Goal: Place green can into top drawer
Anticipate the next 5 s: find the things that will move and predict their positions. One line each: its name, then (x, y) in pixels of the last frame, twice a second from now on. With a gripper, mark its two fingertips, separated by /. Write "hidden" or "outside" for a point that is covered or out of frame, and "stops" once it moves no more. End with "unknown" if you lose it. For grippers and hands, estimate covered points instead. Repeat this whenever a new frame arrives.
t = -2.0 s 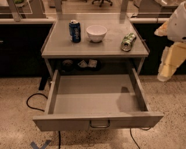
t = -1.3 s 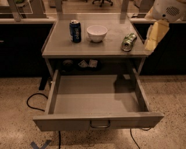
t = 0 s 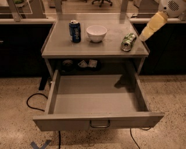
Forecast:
robot gripper with yellow fingers: (142, 39)/(156, 12) (143, 32)/(164, 12) (142, 30)/(164, 12) (138, 26)/(162, 16) (132, 29)/(157, 21) (125, 37)/(151, 32) (124, 35)/(151, 33) (122, 33)/(150, 34) (121, 33)/(150, 35) (115, 36)/(143, 38) (108, 40)/(136, 40)

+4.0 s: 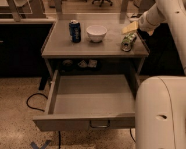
green can: (129, 42) (127, 42) (126, 42) (126, 42) (125, 42) (125, 42) (133, 40) (141, 38) (141, 45) (142, 56) (142, 66)
robot gripper with yellow fingers: (121, 33)/(150, 35) (115, 36)/(143, 38) (108, 40)/(136, 40) (111, 41)/(134, 40) (114, 42)/(132, 40) (116, 43)/(131, 40) (123, 41)/(138, 38) (130, 38)/(145, 35) (130, 45)/(145, 42) (130, 56)/(144, 52) (130, 66)/(144, 63)

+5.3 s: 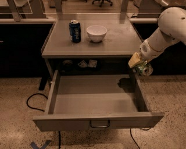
green can: (142, 66) (141, 78) (140, 89) (138, 90) (132, 86) (130, 83) (127, 86) (124, 89) (123, 89) (122, 90) (120, 97)
robot gripper with yellow fingers: (130, 66)/(144, 63) (129, 77)/(143, 74) (128, 88)/(142, 85) (126, 88)/(140, 85) (121, 84)/(135, 81) (119, 81)/(133, 79) (117, 84)/(130, 81) (113, 88)/(127, 86) (113, 88)/(127, 85) (112, 89)/(126, 87) (111, 96)/(124, 93)

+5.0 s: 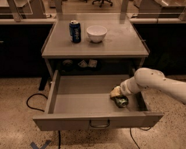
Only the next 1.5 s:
robot gripper with yellow fingers: (111, 96)/(124, 93) (111, 96)/(124, 93) (111, 96)/(125, 93) (106, 96)/(129, 94)

